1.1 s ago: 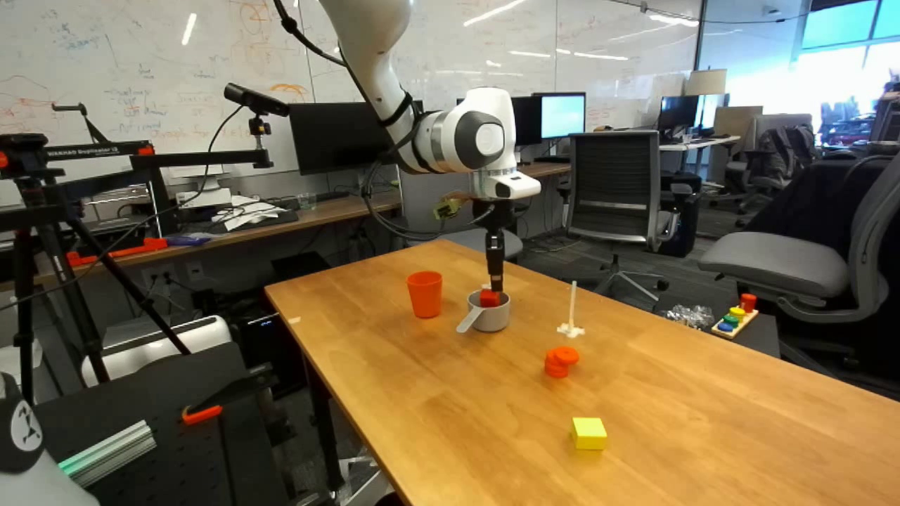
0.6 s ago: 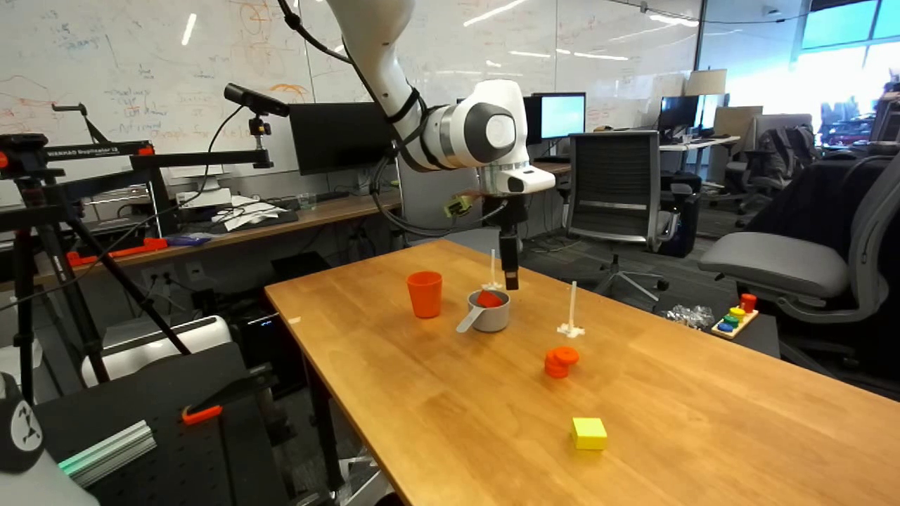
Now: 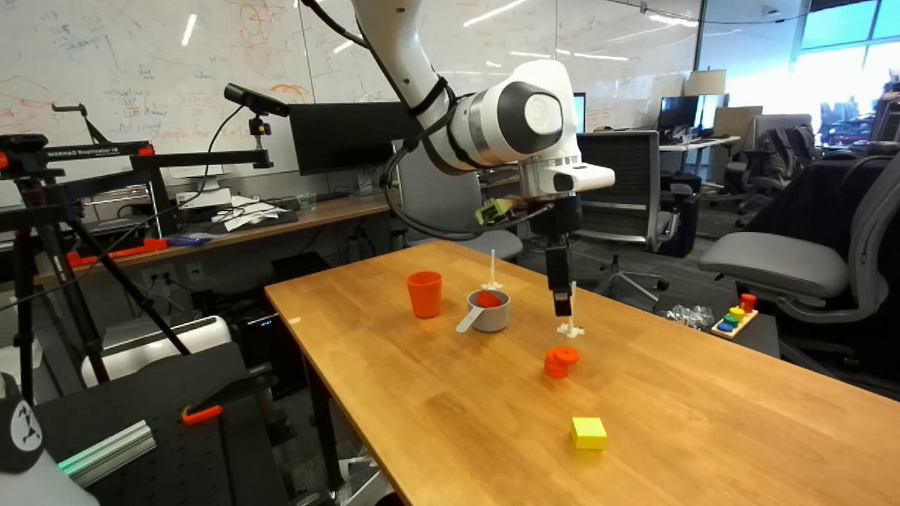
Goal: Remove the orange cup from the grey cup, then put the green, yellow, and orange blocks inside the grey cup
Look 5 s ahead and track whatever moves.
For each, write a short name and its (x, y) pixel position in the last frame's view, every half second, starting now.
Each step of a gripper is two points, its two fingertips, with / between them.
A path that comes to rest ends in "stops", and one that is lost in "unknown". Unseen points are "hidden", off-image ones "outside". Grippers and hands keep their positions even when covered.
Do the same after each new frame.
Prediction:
yellow block: (589, 433) (589, 433) (589, 433) (588, 431) (585, 427) (584, 425) (584, 429) (583, 428) (580, 414) (577, 400) (573, 364)
gripper: (565, 315)/(566, 297) (575, 376)/(579, 353) (573, 416)/(579, 390) (583, 429)/(588, 402) (592, 449)/(596, 423) (601, 445)/(602, 432) (604, 447)/(592, 421) (602, 442)/(587, 416) (587, 441)/(582, 414) (585, 428)/(584, 416) (576, 390)/(576, 379)

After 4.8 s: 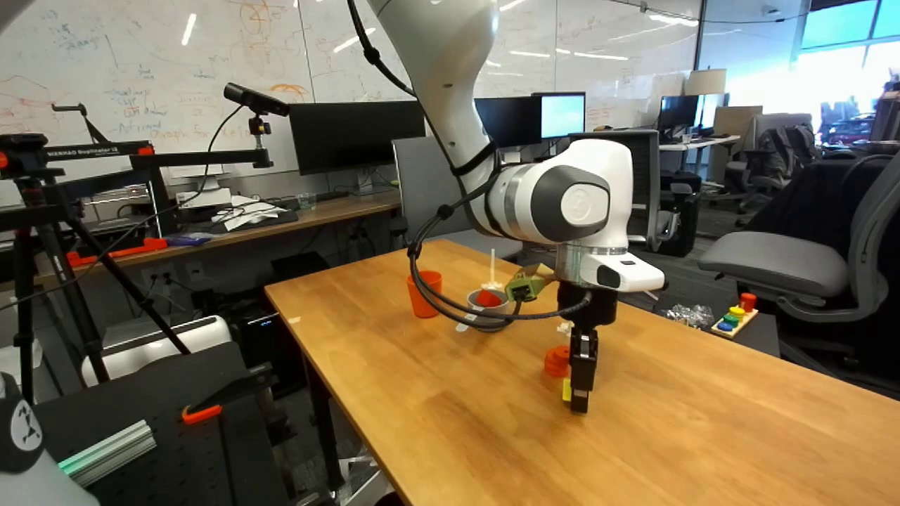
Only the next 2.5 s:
yellow block: (575, 392) (569, 322) (541, 280) (508, 277) stops
gripper: (580, 412)/(579, 401) (575, 342)/(574, 332) (552, 279)/(551, 272) (513, 291)/(512, 285) (509, 284)/(508, 280) (513, 291)/(511, 288)

